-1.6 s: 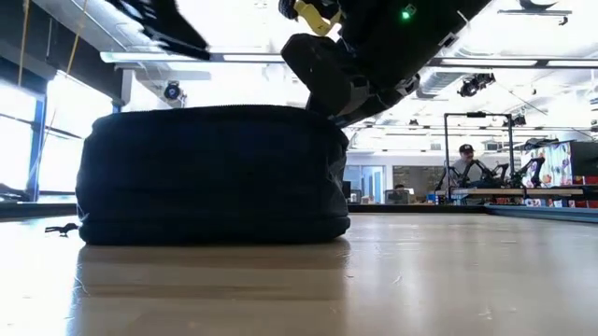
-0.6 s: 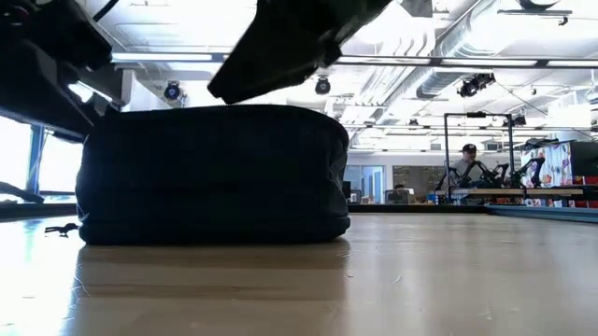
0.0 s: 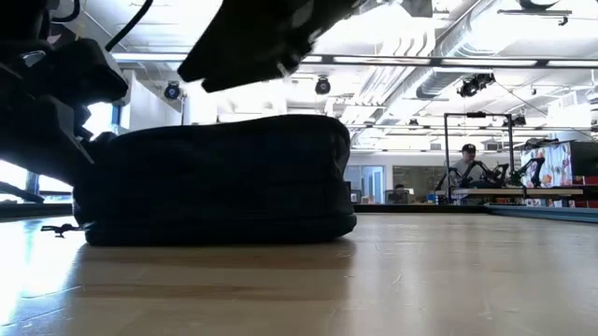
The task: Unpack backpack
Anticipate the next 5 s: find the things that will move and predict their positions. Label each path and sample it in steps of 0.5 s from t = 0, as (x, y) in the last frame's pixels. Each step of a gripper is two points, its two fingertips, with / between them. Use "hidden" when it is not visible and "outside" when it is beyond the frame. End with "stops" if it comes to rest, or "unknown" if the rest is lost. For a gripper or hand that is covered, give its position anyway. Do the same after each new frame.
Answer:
dark navy backpack: (215, 182) (233, 182) (251, 182) (268, 183) (285, 184) (283, 184) (281, 181) (284, 179) (282, 180) (280, 181) (276, 182)
robot's left gripper: (126, 199)/(105, 193) (131, 205)/(119, 209) (125, 152)/(121, 155) (150, 160)/(144, 164) (156, 193)/(151, 200) (156, 197)/(152, 203) (142, 201)/(139, 208) (138, 162)/(135, 165) (140, 197)/(139, 198) (145, 198)/(144, 198) (120, 202)/(119, 203)
robot's right gripper: (181, 79)/(201, 92) (177, 135)/(186, 148) (207, 158)/(221, 171) (219, 151)/(239, 163) (219, 167)/(237, 187) (202, 161)/(219, 189) (198, 144)/(214, 177) (209, 168)/(230, 194) (195, 175)/(215, 203) (175, 151)/(192, 184) (182, 133)/(192, 156)

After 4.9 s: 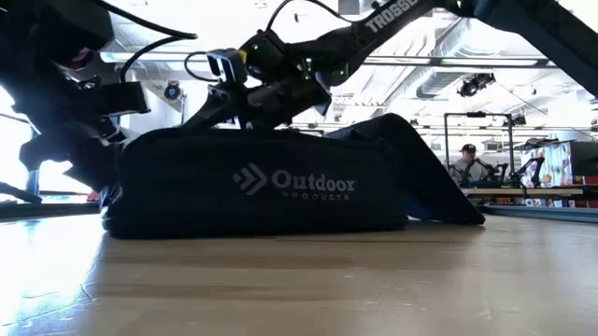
dark navy backpack: (278, 182) (268, 183) (257, 184) (257, 186) (257, 189) (256, 186) (238, 184) (227, 182) stops
black hard plastic case: hidden hidden (287, 65) (414, 123) (542, 181) stops
robot's left gripper: (130, 202)/(129, 203) (109, 192)/(107, 193) (108, 190)/(107, 191) (109, 189)/(108, 190) (110, 187)/(109, 188) (111, 187)/(109, 188) (84, 180)/(81, 180) (79, 137)/(76, 136) (31, 124)/(26, 123) (140, 72)/(138, 71) (220, 157)/(220, 158)
robot's right gripper: (179, 143)/(190, 167) (200, 76)/(211, 94) (279, 38)/(283, 50) (454, 152)/(440, 151) (543, 174)/(518, 173) (547, 180)/(512, 174) (555, 144)/(524, 141) (453, 112)/(439, 112) (423, 61)/(423, 67) (296, 118)/(305, 121) (320, 170)/(327, 170)

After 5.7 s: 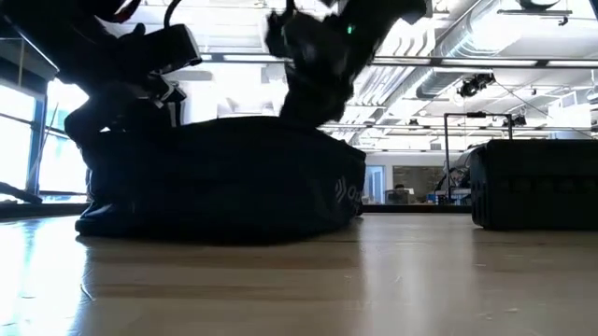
dark navy backpack: (222, 182) (222, 182) (222, 185) (227, 191) (249, 190) (276, 192) (292, 194) (297, 194) (290, 194) (266, 195) (256, 193)
blue plastic box with label: hidden hidden hidden hidden hidden hidden hidden hidden hidden (283, 164) (302, 104)
robot's left gripper: (206, 166)/(205, 167) (229, 135)/(227, 136) (225, 145)/(225, 145) (235, 186)/(235, 186) (259, 130)/(259, 130) (250, 200)/(250, 200) (280, 173)/(280, 173) (280, 178)/(280, 178) (263, 195)/(263, 195) (251, 197)/(251, 197) (248, 193)/(248, 193)
robot's right gripper: (270, 141)/(273, 144) (265, 109)/(279, 106) (243, 164)/(267, 151) (253, 189)/(273, 166) (278, 202)/(284, 167) (297, 200)/(301, 164) (297, 191)/(308, 159) (305, 201)/(318, 174) (310, 195)/(325, 171) (308, 190)/(316, 179) (321, 127)/(328, 118)

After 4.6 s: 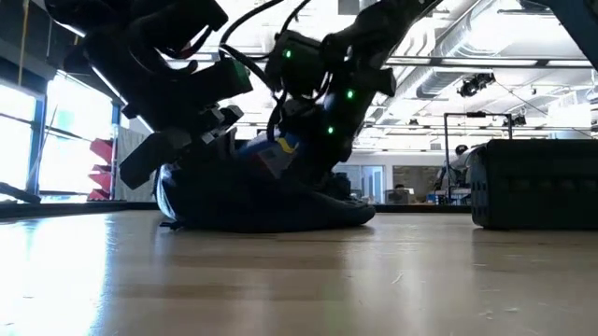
dark navy backpack: (262, 195) (254, 192) (254, 192) (254, 192) (254, 192) (254, 190) (252, 187) (253, 188) (257, 191) (270, 188) (271, 188)
blue plastic box with label: (283, 164) (306, 89) (359, 129) (411, 168) (442, 197) (441, 207) stops
robot's left gripper: (250, 195)/(250, 195) (248, 193)/(248, 193) (250, 191)/(250, 191) (250, 191)/(250, 191) (250, 192)/(250, 192) (253, 177)/(253, 177) (165, 123)/(165, 123) (133, 142)/(133, 142) (140, 168)/(140, 168) (142, 166)/(142, 166) (153, 150)/(153, 150)
robot's right gripper: (306, 185)/(313, 174) (337, 108)/(344, 100) (454, 146)/(462, 137) (476, 177)/(478, 164) (462, 202)/(466, 179) (417, 161)/(419, 141) (278, 76)/(292, 67) (200, 180)/(217, 174) (207, 221)/(226, 203) (230, 200)/(230, 200) (217, 156)/(217, 156)

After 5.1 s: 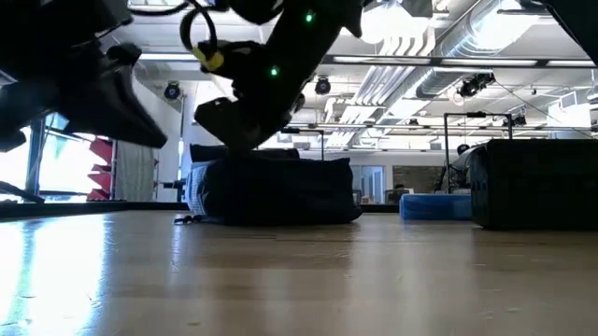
dark navy backpack: (271, 188) (265, 190) (268, 191) (271, 192) (273, 192) (273, 192) (272, 192) (265, 191) (261, 183) (254, 156) (248, 129)
robot's left gripper: (165, 136)/(165, 136) (184, 172)/(177, 177) (151, 231)/(125, 244) (186, 168)/(176, 177) (188, 212)/(179, 222) (187, 212)/(178, 222) (186, 213)/(177, 223) (186, 213)/(176, 223) (156, 202)/(148, 211) (151, 198)/(143, 208) (152, 196)/(142, 206)
robot's right gripper: (229, 155)/(229, 155) (201, 192)/(201, 192) (198, 193)/(198, 193) (208, 219)/(208, 218) (227, 193)/(229, 178) (232, 172)/(235, 154) (230, 212)/(235, 192) (234, 193)/(239, 187) (231, 162)/(231, 162) (235, 98)/(235, 98) (244, 46)/(244, 46)

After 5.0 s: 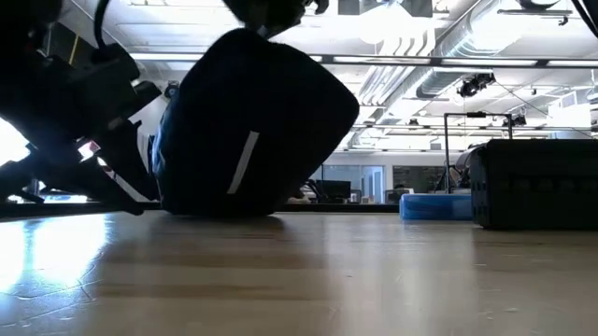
dark navy backpack: (248, 129) (249, 174) (246, 174) (245, 175) (240, 159) (245, 163) (249, 182) (252, 193) (252, 193) (245, 191) (234, 189)
translucent mesh zipper pouch: hidden (246, 156) (241, 155) (237, 148) (234, 118) (235, 86) (235, 121) (235, 143) (235, 144) (240, 125) (249, 86)
robot's left gripper: (152, 196)/(142, 206) (160, 138)/(150, 149) (184, 95)/(178, 105) (197, 147)/(192, 155) (178, 219)/(178, 219) (173, 225)/(173, 225) (166, 228)/(166, 228) stops
robot's right gripper: (244, 46)/(244, 46) (248, 114)/(248, 114) (235, 111)/(235, 111) (230, 111)/(230, 111) (217, 60)/(217, 60) (210, 19)/(210, 19) (236, 15)/(236, 15) (269, 96)/(270, 96) (229, 128)/(248, 111) (238, 145)/(240, 144) outside

